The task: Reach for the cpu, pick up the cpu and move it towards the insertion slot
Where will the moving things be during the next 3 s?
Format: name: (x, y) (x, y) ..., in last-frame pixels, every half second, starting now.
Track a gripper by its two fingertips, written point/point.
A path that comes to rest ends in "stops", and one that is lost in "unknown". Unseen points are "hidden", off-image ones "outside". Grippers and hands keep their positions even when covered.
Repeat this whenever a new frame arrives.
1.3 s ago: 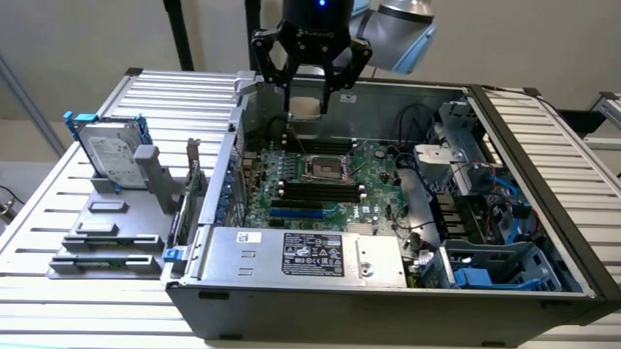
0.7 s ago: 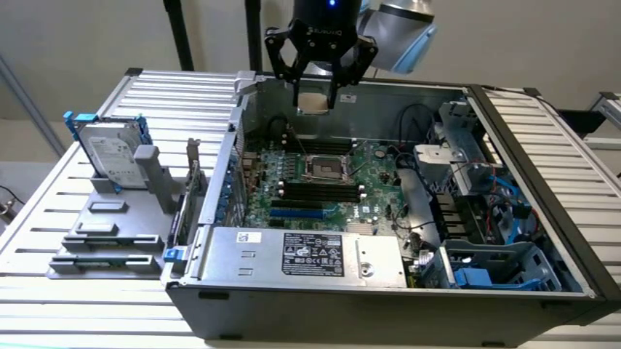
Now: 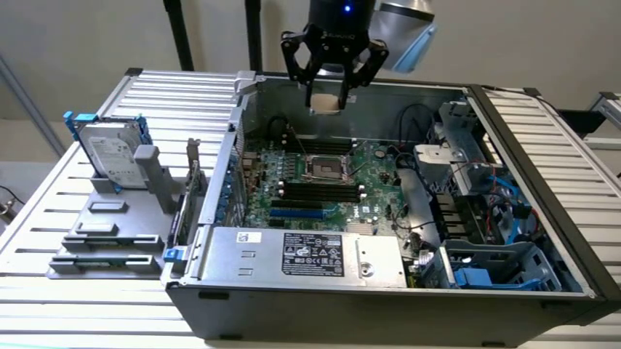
square silver CPU: (324, 104) (331, 104) (335, 106) (336, 106) (337, 106) stops
gripper: (339, 106)/(309, 104) (345, 106)/(316, 104) (349, 107)/(321, 105) (351, 108)/(323, 106) (351, 108)/(323, 106) stops

